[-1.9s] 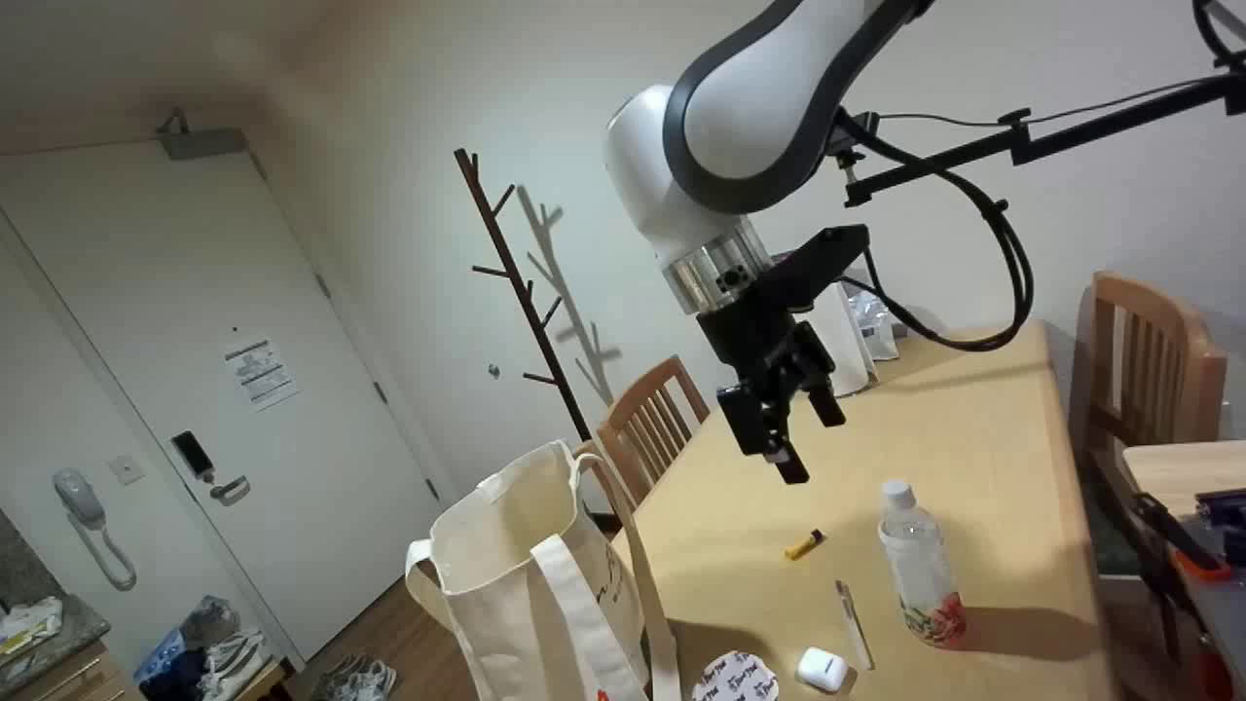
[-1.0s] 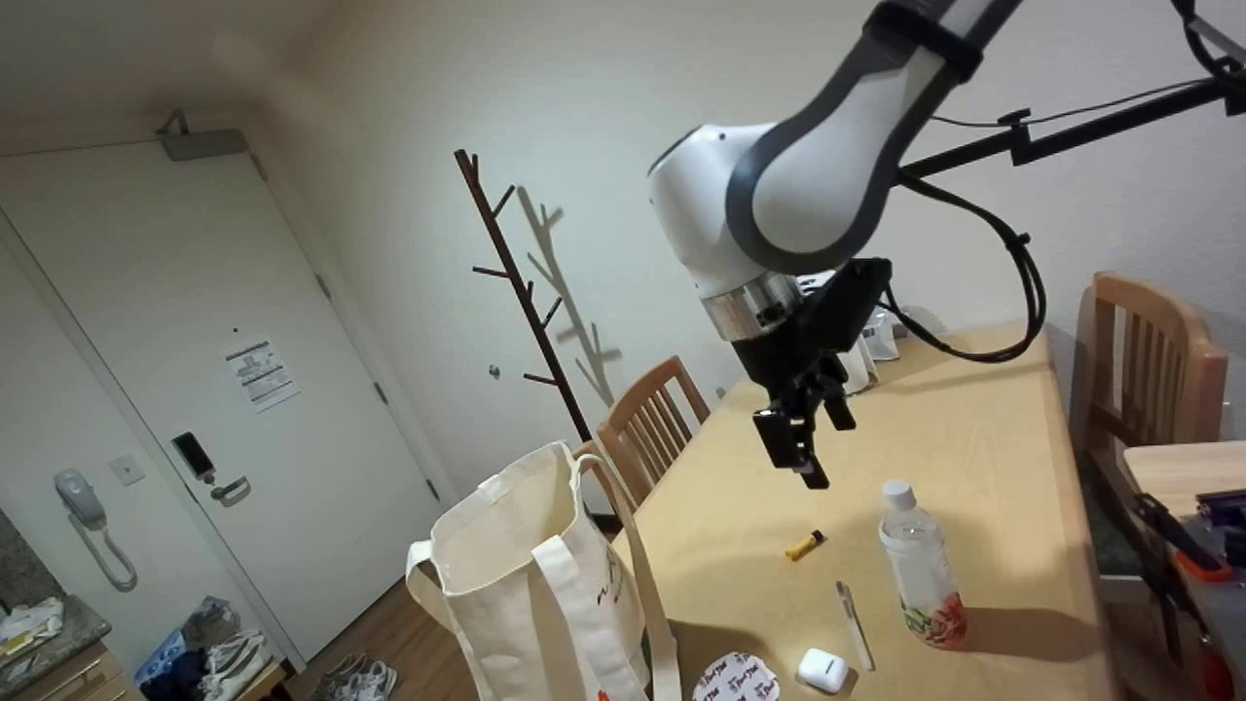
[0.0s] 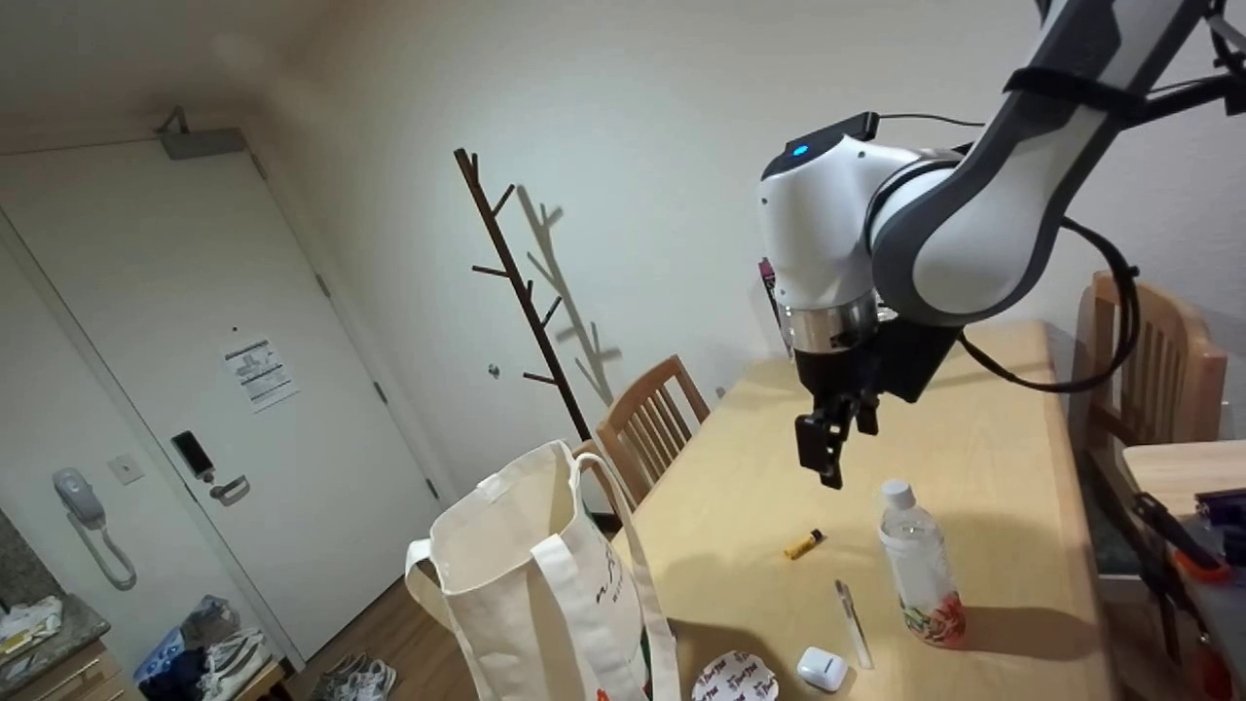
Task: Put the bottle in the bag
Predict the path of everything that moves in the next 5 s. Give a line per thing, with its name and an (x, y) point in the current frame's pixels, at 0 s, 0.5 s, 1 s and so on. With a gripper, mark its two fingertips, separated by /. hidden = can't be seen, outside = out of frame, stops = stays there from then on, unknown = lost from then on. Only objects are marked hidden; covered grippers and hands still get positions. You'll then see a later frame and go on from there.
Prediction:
clear plastic bottle: (923, 569) (923, 569) (923, 569) (923, 569) (923, 569) (923, 569) (924, 570) (915, 507) (810, 391) (741, 362) (670, 336)
gripper: (868, 435)/(835, 484) (859, 436)/(816, 468) (914, 467)/(869, 500) (951, 471)/(918, 510) (925, 451)/(899, 496) (906, 467)/(886, 497) (906, 485)/(896, 499) (900, 451)/(891, 467) (789, 328)/(782, 347) (747, 310)/(741, 328) (640, 267)/(635, 283)

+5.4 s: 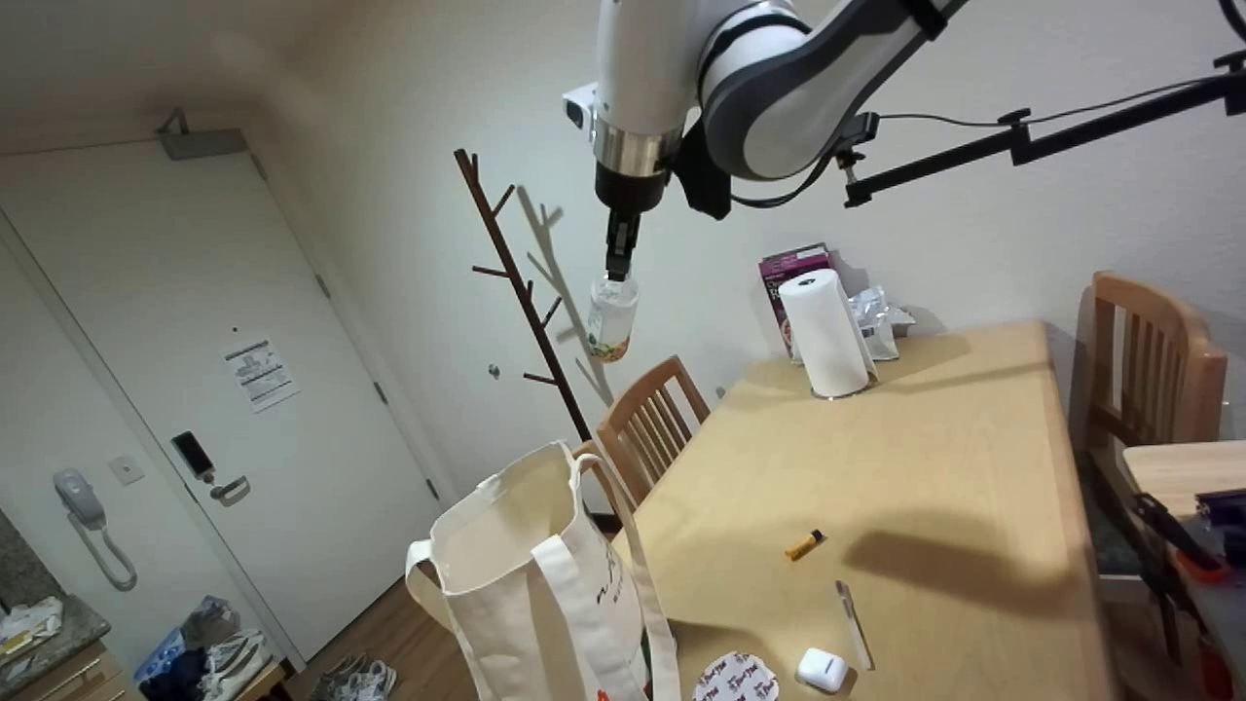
clear plastic bottle: (611, 315) (603, 348) (588, 333) (565, 371) (541, 409) (581, 453) (621, 497) (574, 489) (552, 516) (566, 546) hidden
cream canvas tote bag: (547, 596) (547, 596) (547, 596) (547, 596) (547, 596) (585, 594) (623, 592) (569, 597) (544, 599) stops
gripper: (619, 259)/(616, 277) (609, 278)/(606, 292) (591, 260)/(591, 273) (563, 284)/(564, 295) (545, 328)/(549, 337) (577, 410)/(583, 416) (597, 426)/(604, 433) (554, 416)/(560, 425) (534, 443)/(538, 452) (547, 477)/(552, 485) (552, 489)/(560, 505)

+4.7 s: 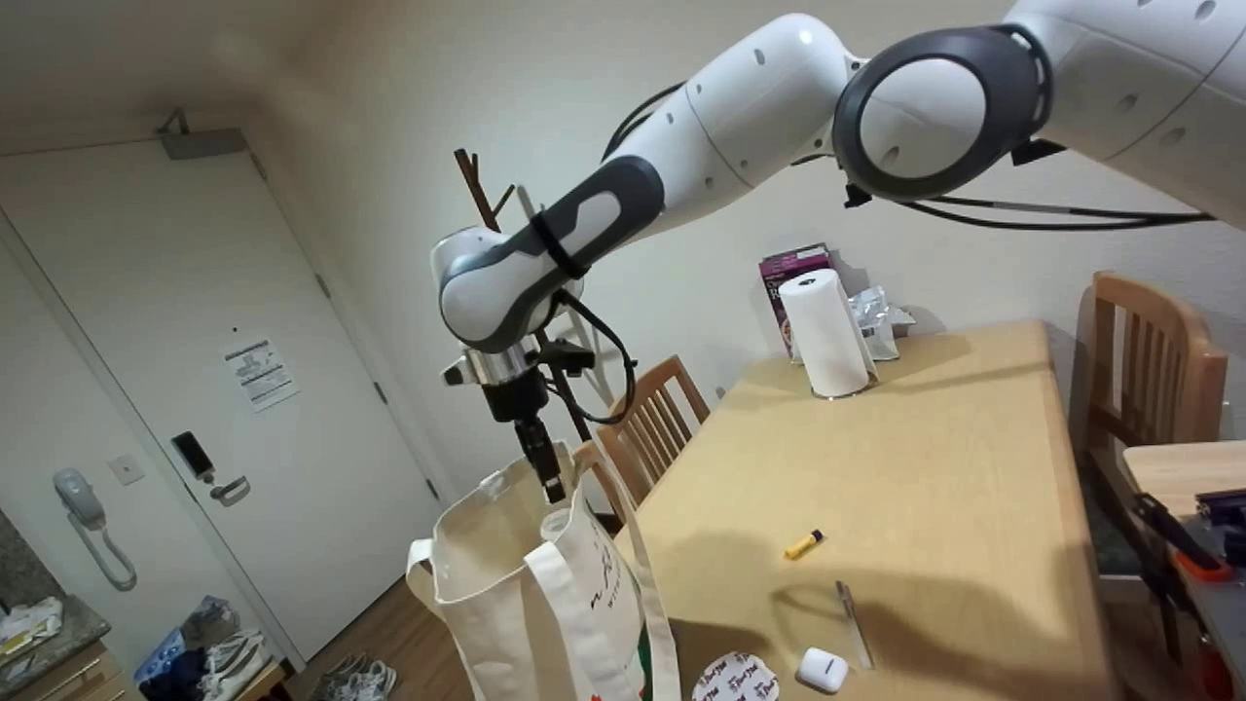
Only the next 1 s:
gripper: (554, 489)/(559, 498) (545, 477)/(554, 497) (532, 429)/(538, 454)

